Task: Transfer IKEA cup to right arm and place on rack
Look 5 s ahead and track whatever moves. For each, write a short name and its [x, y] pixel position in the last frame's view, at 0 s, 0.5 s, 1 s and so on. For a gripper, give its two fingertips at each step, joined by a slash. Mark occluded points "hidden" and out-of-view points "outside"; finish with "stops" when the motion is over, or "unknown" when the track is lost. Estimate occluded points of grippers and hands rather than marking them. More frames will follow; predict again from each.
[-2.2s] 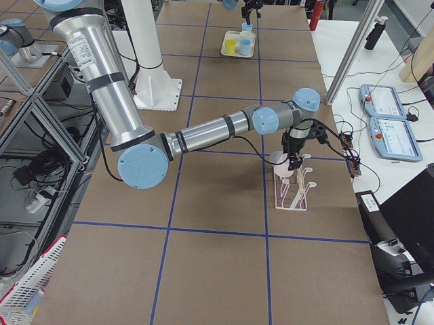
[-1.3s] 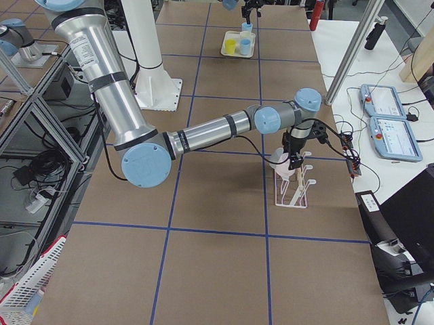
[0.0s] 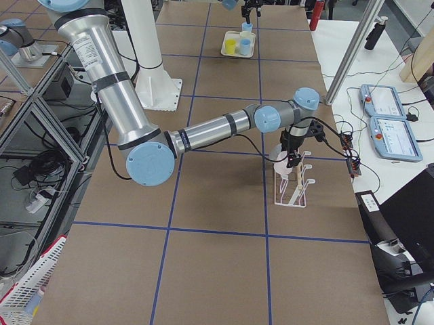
robot's left gripper: [248, 23]/[258, 17] [249, 22]/[259, 15] [252, 21]/[260, 16] [244, 23]/[249, 22] [229, 28]/[232, 33] [228, 29]/[230, 35] [229, 31]/[231, 38] [229, 34]/[232, 41] [228, 38]/[229, 43] [226, 42]/[227, 44] [227, 36]/[227, 36]
robot's right gripper: [283, 154]/[288, 166] [283, 147]/[290, 164] [282, 142]/[290, 159] [280, 140]/[287, 157] [280, 137]/[287, 154] stops

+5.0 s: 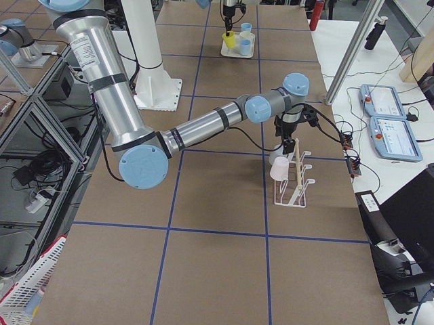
yellow cup: [229, 40] [234, 37] [232, 42] [229, 48] [229, 50] [232, 42] [236, 35] [237, 26] [238, 20] stops
robot's left gripper: [227, 35]/[227, 35] [231, 31]/[231, 32] [227, 42]/[228, 42] [222, 48]/[222, 48] [223, 46]/[224, 46] [225, 38]/[225, 38] [228, 35]/[229, 35] [232, 26]/[232, 26] [229, 19]/[230, 19] stops
robot's right gripper: [278, 136]/[284, 153] [274, 124]/[279, 140] [267, 100]/[269, 117] [262, 78]/[262, 97] [252, 62]/[252, 82] [242, 48]/[242, 69] [236, 37]/[236, 58] [233, 29]/[232, 49] [234, 25]/[232, 45] [232, 19]/[229, 37] [232, 17]/[229, 35]

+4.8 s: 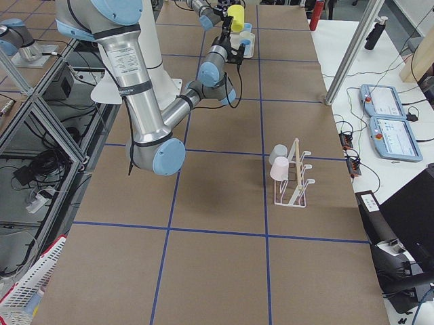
yellow cup: [236, 18] [234, 19] [232, 19] [230, 20] [230, 21] [229, 21] [229, 23] [231, 25] [232, 27] [245, 48] [267, 80]
robot's left gripper: [228, 17]/[228, 17] [226, 17]/[226, 17] [224, 19]/[224, 19] [222, 19]/[223, 18] [222, 20]/[222, 19] [221, 20]/[221, 20] [220, 20]/[221, 20] [217, 21]/[226, 19] [220, 18]/[238, 12] [230, 22]/[243, 13] [244, 21]/[253, 14]
robot's right gripper: [232, 17]/[229, 35] [232, 17]/[229, 35] [232, 16]/[230, 34] [233, 16]/[230, 34] [232, 20]/[230, 34] [232, 20]/[230, 34] [232, 19]/[230, 32] [232, 19]/[230, 32] [233, 21]/[231, 34] [240, 48]/[240, 62] [261, 71]/[263, 87]

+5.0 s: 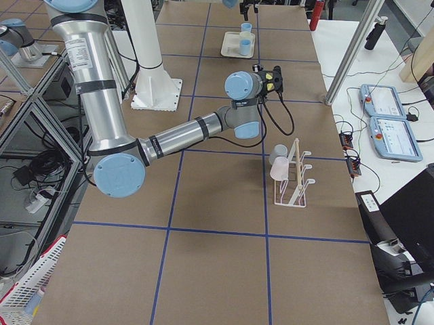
yellow cup: [269, 83] [274, 119] [279, 153] [281, 161] [283, 168] [284, 174] [285, 174] [284, 175] [283, 178] [283, 180] [285, 183]
robot's left gripper: [245, 21]/[254, 13] [252, 18]/[260, 13] [254, 18]/[262, 14] [255, 18]/[262, 14] [254, 19]/[262, 15] [254, 19]/[262, 15] [254, 19]/[262, 15] [254, 19]/[261, 15] [254, 19]/[261, 15] [254, 20]/[261, 16] [251, 22]/[257, 21]
robot's right gripper: [263, 73]/[265, 89] [274, 110]/[276, 126] [281, 141]/[285, 157] [281, 158]/[286, 173] [287, 160]/[292, 174] [287, 165]/[292, 178] [289, 163]/[294, 177] [287, 164]/[292, 178] [285, 168]/[291, 180] [284, 167]/[291, 183] [284, 165]/[292, 181]

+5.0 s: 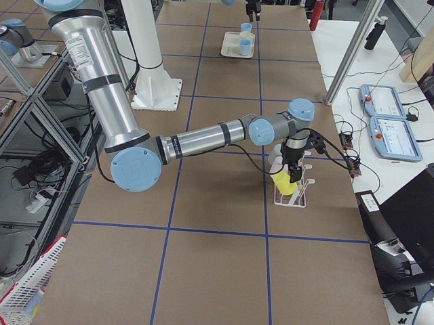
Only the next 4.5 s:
light blue cup: [246, 30] [246, 30] [246, 30] [246, 30] [246, 30] [246, 30] [246, 30] [246, 28] [246, 25] [248, 12]
robot's left gripper: [251, 22]/[256, 21] [247, 14]/[249, 17] [244, 14]/[245, 20] [245, 15]/[245, 22] [245, 18]/[246, 24] [244, 21]/[244, 25] [243, 23]/[243, 26] [243, 25]/[243, 27] [244, 21]/[244, 21] [246, 7]/[246, 7]
robot's right gripper: [284, 164]/[292, 181] [285, 163]/[292, 180] [283, 158]/[291, 176] [273, 142]/[279, 161] [263, 139]/[267, 158] [260, 139]/[265, 158] stops

